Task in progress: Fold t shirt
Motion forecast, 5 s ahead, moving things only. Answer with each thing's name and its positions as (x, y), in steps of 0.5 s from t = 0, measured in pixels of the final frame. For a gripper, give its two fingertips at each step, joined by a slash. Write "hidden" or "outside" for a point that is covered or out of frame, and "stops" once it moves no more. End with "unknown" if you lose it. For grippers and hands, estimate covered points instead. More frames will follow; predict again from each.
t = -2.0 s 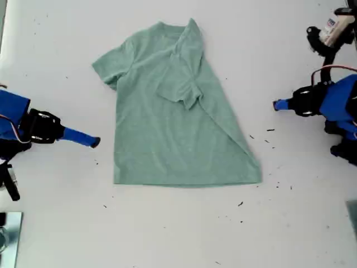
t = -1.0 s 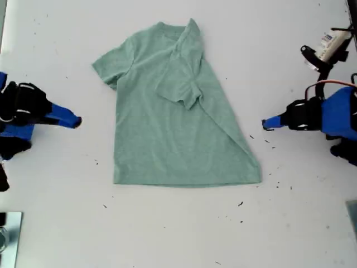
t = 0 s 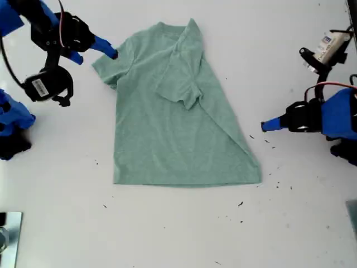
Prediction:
green t-shirt: (173, 113) (167, 111) (165, 111) (174, 117) (172, 114) (172, 114) (172, 114) (172, 114) (172, 114) (174, 115) (179, 116)
robot's left gripper: (94, 56)/(116, 53) (107, 73)/(121, 72) (112, 43)/(112, 43) (173, 76)/(173, 76) (161, 54)/(174, 54) (108, 85)/(109, 85) (99, 116)/(99, 116) stops
robot's right gripper: (266, 127)/(265, 127) (266, 127)/(265, 127) (266, 128)/(265, 128) (266, 129)/(265, 129) (266, 132)/(265, 131) (266, 132)/(265, 131) (277, 132)/(276, 132) (260, 121)/(239, 130) (248, 133)/(231, 143) (245, 138)/(244, 139) (237, 128)/(236, 128)

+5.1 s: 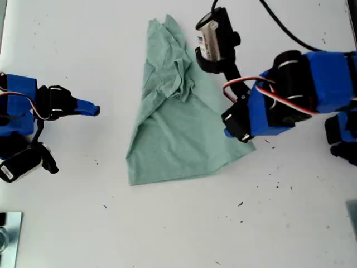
green t-shirt: (180, 116) (177, 116) (176, 116) (176, 116) (176, 116) (176, 116) (176, 116) (170, 113) (166, 108) (176, 102) (176, 102)
robot's left gripper: (100, 113)/(100, 113) (100, 113)/(100, 113) (100, 113)/(100, 113) (100, 113)/(100, 113) (97, 122)/(97, 122) (103, 145)/(122, 146) (117, 153)/(141, 157) (124, 151)/(125, 151) (131, 124)/(131, 124) (192, 148)/(200, 149) (158, 113)/(170, 114)
robot's right gripper: (232, 127)/(231, 128) (203, 140)/(200, 142) (204, 147)/(191, 157) (261, 120)/(259, 121) (278, 122)/(276, 122) (278, 122)/(276, 122) (277, 122)/(275, 122) (275, 121)/(274, 121) stops

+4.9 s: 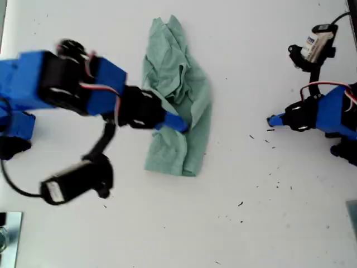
green t-shirt: (176, 102) (176, 102) (176, 102) (176, 102) (176, 101) (174, 111) (173, 118) (172, 99) (171, 80) (168, 65) (167, 56)
robot's left gripper: (169, 126)/(184, 128) (101, 118)/(102, 118) (95, 133)/(100, 132) (145, 153)/(165, 158) (155, 149)/(175, 155) (166, 165)/(167, 165) (168, 196)/(169, 196) (165, 167)/(165, 167) (164, 65)/(164, 65) (136, 10)/outside (97, 14)/(117, 1)
robot's right gripper: (274, 121)/(272, 121) (274, 121)/(272, 122) (274, 124)/(262, 128) (209, 144)/(188, 156) (201, 153)/(182, 164) (197, 163)/(194, 164) (201, 192)/(199, 194) (188, 144)/(186, 146) (176, 58)/(174, 59) (199, 10)/(169, 9) (258, 14)/(240, 12)

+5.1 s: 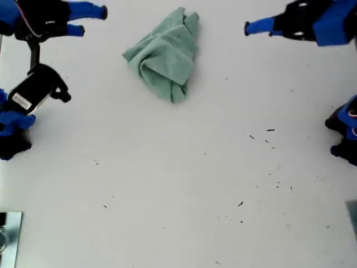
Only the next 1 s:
robot's left gripper: (92, 26)/(105, 16) (95, 111)/(95, 111) (98, 119)/(101, 117)
robot's right gripper: (268, 27)/(252, 25) (275, 100)/(273, 100) (279, 101)/(277, 101)

